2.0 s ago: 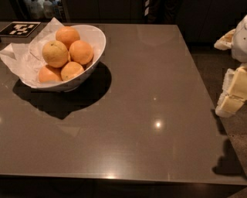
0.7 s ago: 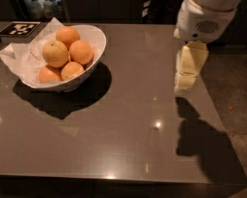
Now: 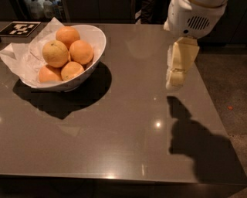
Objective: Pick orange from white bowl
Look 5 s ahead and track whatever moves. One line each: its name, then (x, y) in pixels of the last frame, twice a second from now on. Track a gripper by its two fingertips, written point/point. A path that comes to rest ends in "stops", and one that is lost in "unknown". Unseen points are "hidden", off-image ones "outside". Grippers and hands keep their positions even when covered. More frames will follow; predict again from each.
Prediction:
robot gripper: (173, 88)/(165, 28) (143, 78)/(126, 23) (129, 73)/(112, 19) (116, 66)/(99, 15) (91, 56)/(74, 12) (72, 51)/(57, 12) (61, 51)/(47, 13) (60, 51)/(47, 16) (62, 53)/(48, 21) (63, 56)/(49, 26) (64, 60)/(51, 31)

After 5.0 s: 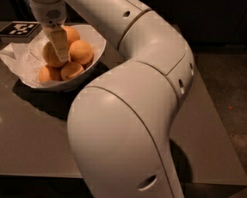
yellowish orange: (55, 54) (55, 54) (55, 54) (55, 54) (55, 54) (55, 53) (56, 53) (55, 56) (54, 57) (53, 60) (49, 61)
robot gripper: (64, 60)/(51, 31) (66, 63)/(52, 34) (67, 65)/(53, 37) (68, 66)/(54, 41) (67, 64)/(55, 45) (66, 64)/(55, 46) (68, 64)/(57, 46) (67, 68)/(57, 48) (68, 70)/(58, 49) (67, 73)/(57, 52) (64, 73)/(54, 54)

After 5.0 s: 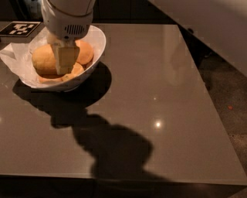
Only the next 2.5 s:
yellowish orange: (49, 61) (54, 74) stops
robot gripper: (64, 73)/(54, 54) (59, 55)/(56, 51) (59, 55)/(56, 51) (59, 55)/(56, 51) (64, 67)/(55, 39) (69, 80)/(53, 27)

